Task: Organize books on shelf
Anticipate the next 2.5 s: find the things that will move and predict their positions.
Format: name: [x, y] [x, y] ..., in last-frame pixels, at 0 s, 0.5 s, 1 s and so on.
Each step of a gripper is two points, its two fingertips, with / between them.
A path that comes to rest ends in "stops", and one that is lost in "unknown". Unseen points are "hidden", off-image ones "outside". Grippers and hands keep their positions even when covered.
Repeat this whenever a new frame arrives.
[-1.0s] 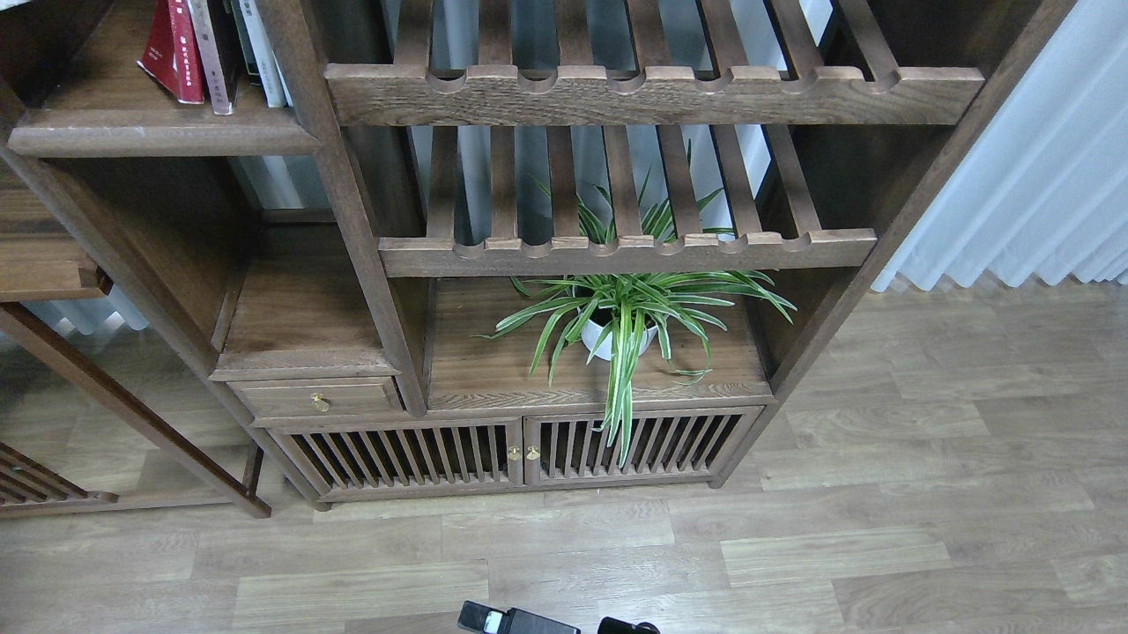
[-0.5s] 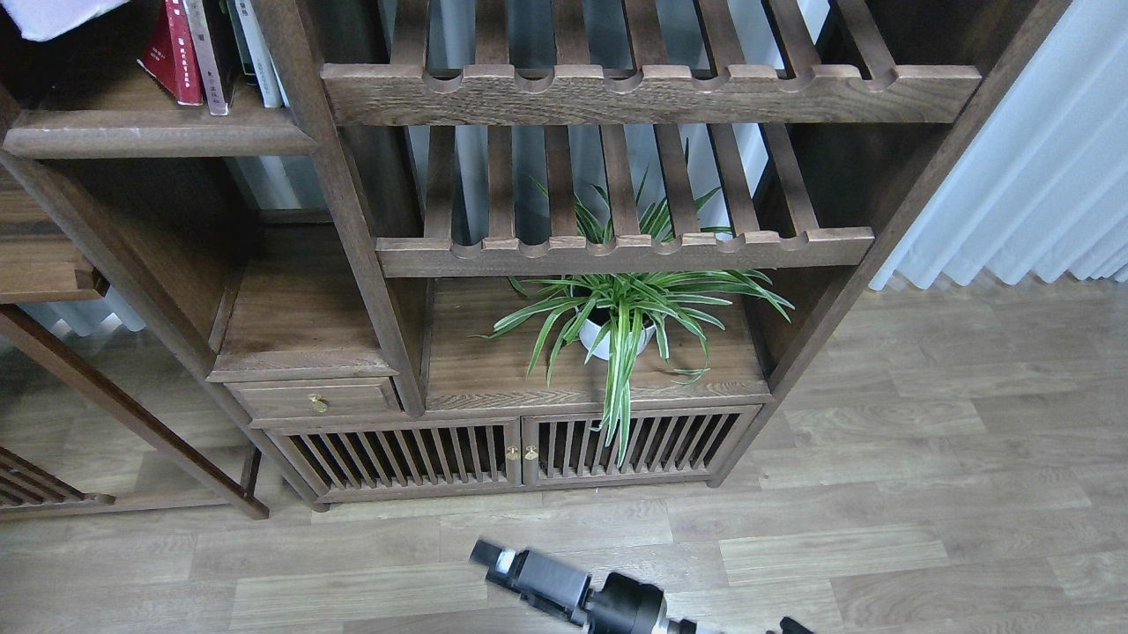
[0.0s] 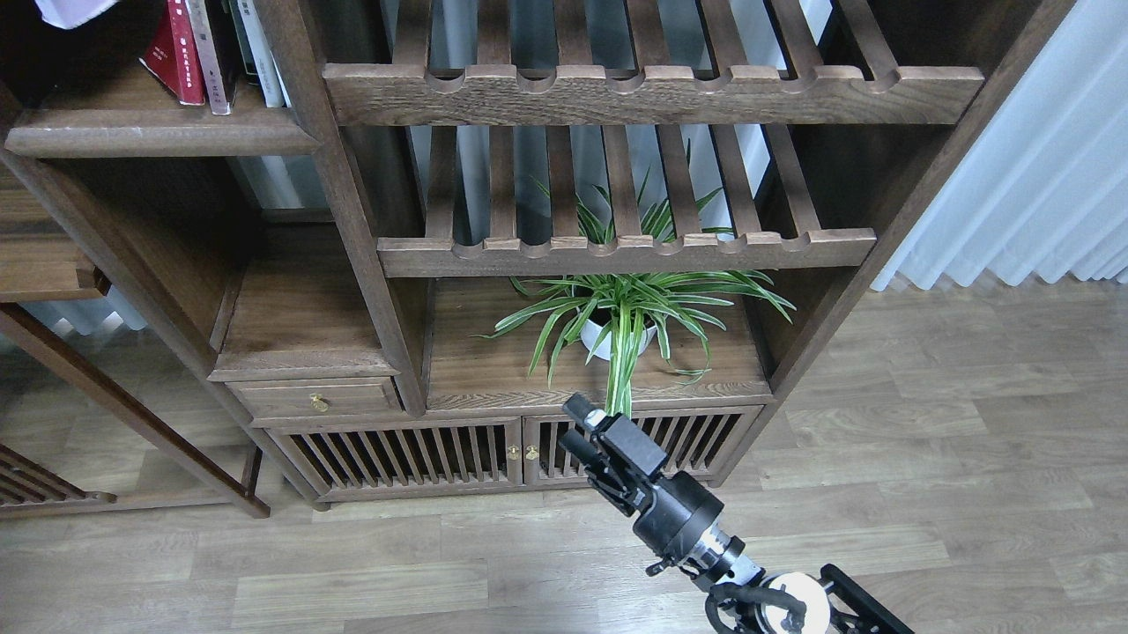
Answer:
pale lavender book: [74, 5] hidden [138, 7] [135, 13] [122, 15] [109, 18]
robot's left gripper: outside outside outside outside outside outside/[190, 47]
robot's right gripper: [595, 388]/[538, 441] [616, 390]/[557, 437] [627, 387]/[567, 432] [629, 385]/[569, 430] [631, 362]/[570, 404] [617, 295]/[554, 341]

